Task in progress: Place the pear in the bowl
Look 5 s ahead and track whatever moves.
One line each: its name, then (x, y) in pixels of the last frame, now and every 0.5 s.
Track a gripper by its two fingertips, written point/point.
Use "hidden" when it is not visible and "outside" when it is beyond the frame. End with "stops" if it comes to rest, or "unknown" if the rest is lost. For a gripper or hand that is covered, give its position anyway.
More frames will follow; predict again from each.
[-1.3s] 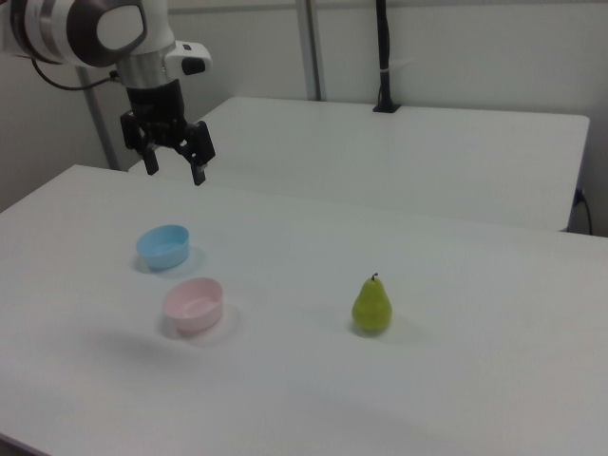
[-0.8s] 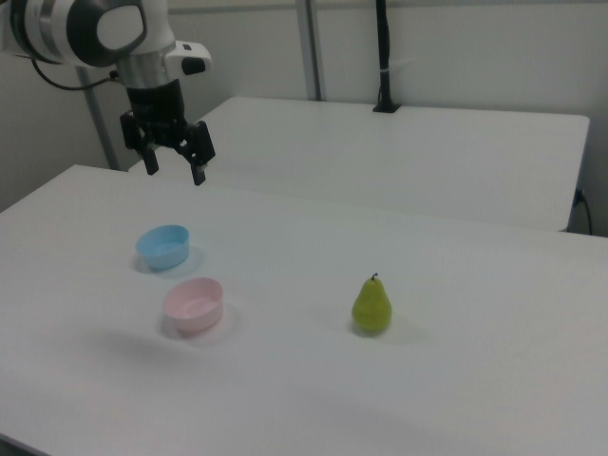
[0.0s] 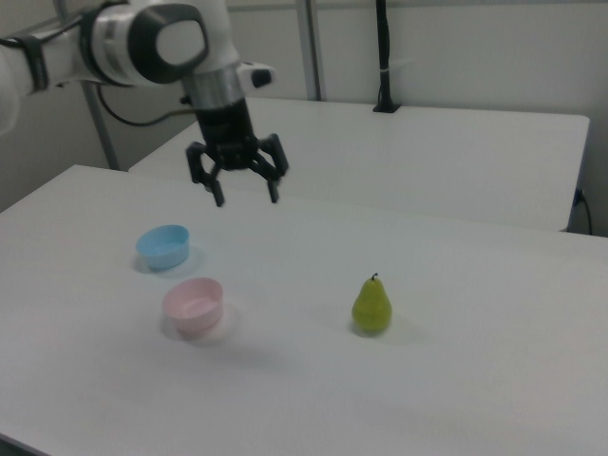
green pear: (371, 307) (371, 307) (371, 307) (366, 301) (326, 255) (286, 209) (246, 169) (208, 173) (198, 207) (188, 240) (184, 265)
gripper: (273, 201)/(223, 205) (361, 253)/(313, 254) (380, 286)/(335, 282) (396, 319)/(353, 315) (391, 303)/(357, 301) (337, 227)/(301, 227) (268, 187)/(232, 187) (230, 193)/(195, 191) (213, 217)/(179, 214) (199, 255)/(166, 252) (209, 295)/(177, 294)

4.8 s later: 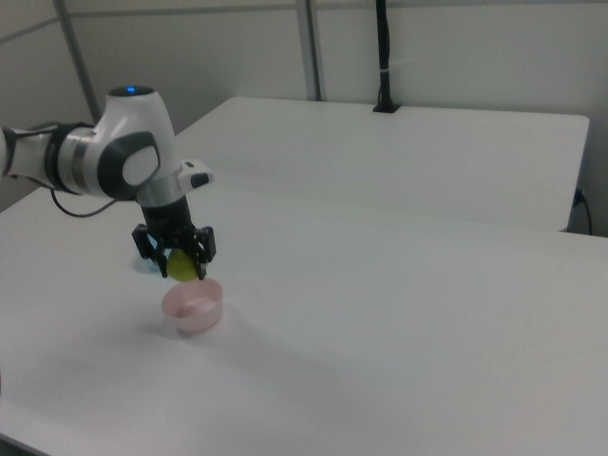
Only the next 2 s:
green pear: (182, 258) (186, 273) (189, 287) (193, 301) (194, 301)
gripper: (201, 277)/(169, 275) (212, 306)/(180, 306) (215, 303)/(175, 302) (215, 242)/(170, 240) (209, 188)/(166, 181)

